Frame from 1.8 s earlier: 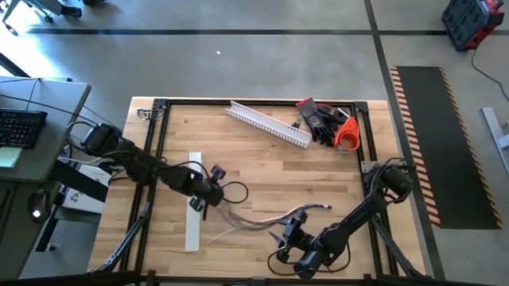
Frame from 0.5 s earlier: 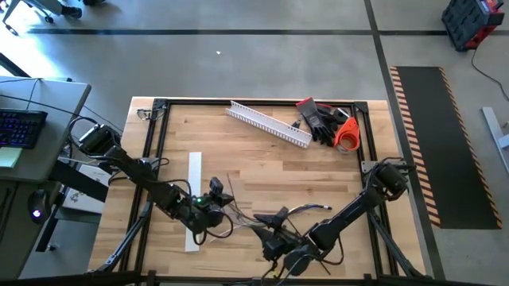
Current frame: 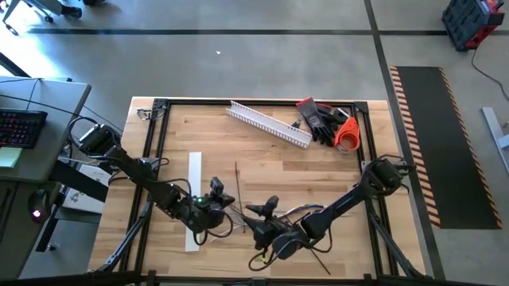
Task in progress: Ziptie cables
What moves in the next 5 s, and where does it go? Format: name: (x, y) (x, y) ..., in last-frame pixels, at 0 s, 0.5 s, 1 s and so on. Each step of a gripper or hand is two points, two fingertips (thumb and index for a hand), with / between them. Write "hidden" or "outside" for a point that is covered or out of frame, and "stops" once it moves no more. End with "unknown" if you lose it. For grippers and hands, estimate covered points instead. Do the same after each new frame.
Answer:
black zip tie: (239, 197) (239, 197) (239, 196) (238, 195) (237, 195) (236, 195) (234, 194) (233, 196) (232, 199) (232, 204) (245, 213)
robot's left gripper: (235, 199)/(235, 199) (240, 218)/(238, 220) (248, 217)/(246, 219) (250, 214)/(250, 214) (251, 214)/(251, 214) (251, 214)/(251, 214) (251, 214)/(251, 214) (251, 214)/(251, 214) (252, 214)/(252, 214) (252, 214)/(252, 214) (252, 215)/(250, 220)
robot's right gripper: (243, 218)/(246, 208) (250, 247)/(248, 235) (252, 243)/(252, 232) (252, 234)/(252, 224) (253, 227)/(253, 219) (252, 222)/(252, 221) (251, 224)/(251, 219) (252, 224)/(253, 218) (253, 222)/(253, 219) (256, 216)/(256, 216) (274, 204)/(274, 204)

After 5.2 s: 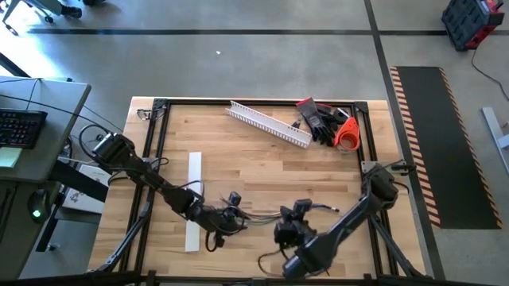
black zip tie: (253, 217) (273, 243) (280, 253) (284, 257) (286, 260) (282, 254) (287, 238) (277, 231) (285, 251) (281, 253) (274, 243)
robot's left gripper: (250, 220)/(248, 227) (254, 223)/(249, 232) (254, 211)/(251, 221) (255, 213)/(252, 224) (256, 216)/(256, 217) (260, 215)/(260, 215) (260, 216)/(260, 217) (260, 221)/(260, 221) (261, 218)/(261, 218) stops
robot's right gripper: (282, 207)/(282, 207) (292, 246)/(292, 246) (308, 260)/(308, 260) (317, 269)/(317, 269) (315, 267)/(315, 267) (311, 263)/(311, 263) (316, 255)/(316, 255) (296, 243)/(296, 243) (313, 266)/(313, 266) (308, 263)/(308, 263) (300, 253)/(300, 253)

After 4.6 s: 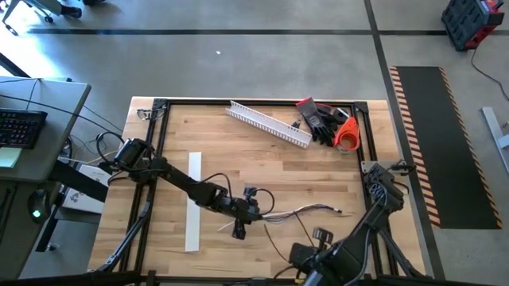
black zip tie: (279, 253) (273, 241) (266, 229) (263, 217) (260, 211) (258, 210) (258, 208) (255, 208) (254, 208) (255, 210) (256, 212)
black zip tie: (310, 241) (309, 243) (307, 245) (304, 246) (302, 246) (301, 245) stops
robot's left gripper: (263, 218)/(263, 218) (264, 220)/(264, 220) (261, 222)/(261, 222) (254, 222)/(253, 226) (248, 220)/(245, 227) (264, 226)/(260, 233) (266, 228)/(264, 232) (264, 230)/(264, 230) stops
robot's right gripper: (306, 261)/(306, 261) (298, 250)/(298, 250) (287, 239)/(287, 239) (270, 245)/(270, 245) (267, 236)/(267, 236) (271, 231)/(271, 231) (266, 230)/(266, 230) (268, 240)/(270, 234) (270, 245)/(274, 237) (261, 231)/(261, 230) (261, 229)/(261, 229)

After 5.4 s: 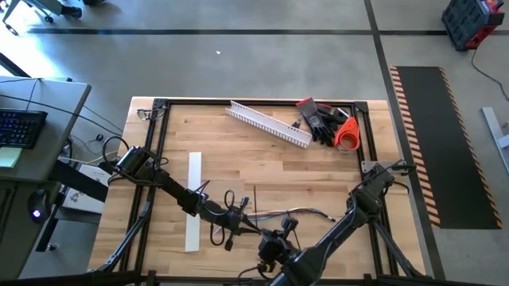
black zip tie: (256, 214) (256, 214) (256, 214) (256, 214) (256, 214) (256, 210) (255, 202) stops
robot's right gripper: (264, 230)/(264, 230) (258, 239)/(258, 239) (257, 235)/(257, 235) (258, 234)/(258, 234) (261, 234)/(261, 234) (274, 205)/(274, 205) (267, 183)/(267, 183) (262, 176)/(263, 170) (250, 180)/(252, 172) (253, 185)/(254, 179) (252, 184)/(253, 182)

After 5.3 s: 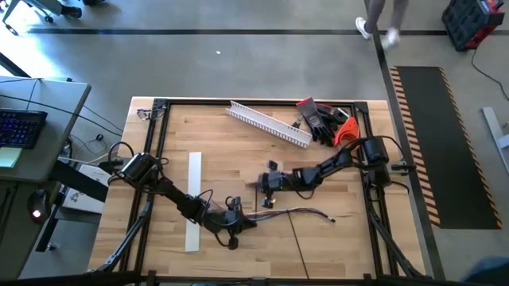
black zip tie: (256, 200) (258, 206) (259, 212) (256, 214) (256, 215) stops
human hand: outside outside (478, 211)/(472, 209) (486, 226)/(480, 223) (481, 241)/(476, 237) (481, 246)/(477, 243) stops
robot's right gripper: (253, 186)/(253, 186) (257, 191)/(257, 191) (259, 197)/(259, 197) (258, 202)/(258, 202) (257, 204)/(257, 204) (257, 204)/(257, 204) (256, 206)/(256, 206) (256, 209)/(256, 209) (254, 214)/(254, 214) (255, 216)/(255, 216) (253, 221)/(253, 221)

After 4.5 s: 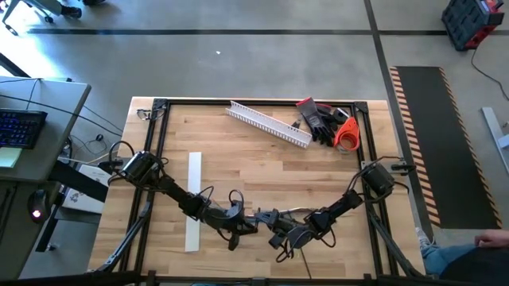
black zip tie: (256, 218) (257, 219) (258, 220) (259, 222) (261, 224) stops
human hand: (480, 246)/(476, 243) (481, 246)/(477, 243) (482, 247)/(478, 244) (482, 247)/(479, 244) (482, 247)/(478, 244) (481, 247)/(478, 244) (481, 247)/(478, 244) (482, 247)/(478, 244) (483, 247)/(479, 244) (485, 240)/(482, 237) (488, 230)/(484, 227)
robot's right gripper: (255, 216)/(255, 216) (253, 221)/(253, 221) (255, 222)/(255, 222) (255, 224)/(255, 224) (256, 226)/(256, 226) (255, 223)/(255, 223) (255, 222)/(255, 222) (254, 225)/(254, 225) (252, 231)/(252, 231) (254, 226)/(254, 226) (257, 225)/(255, 224)

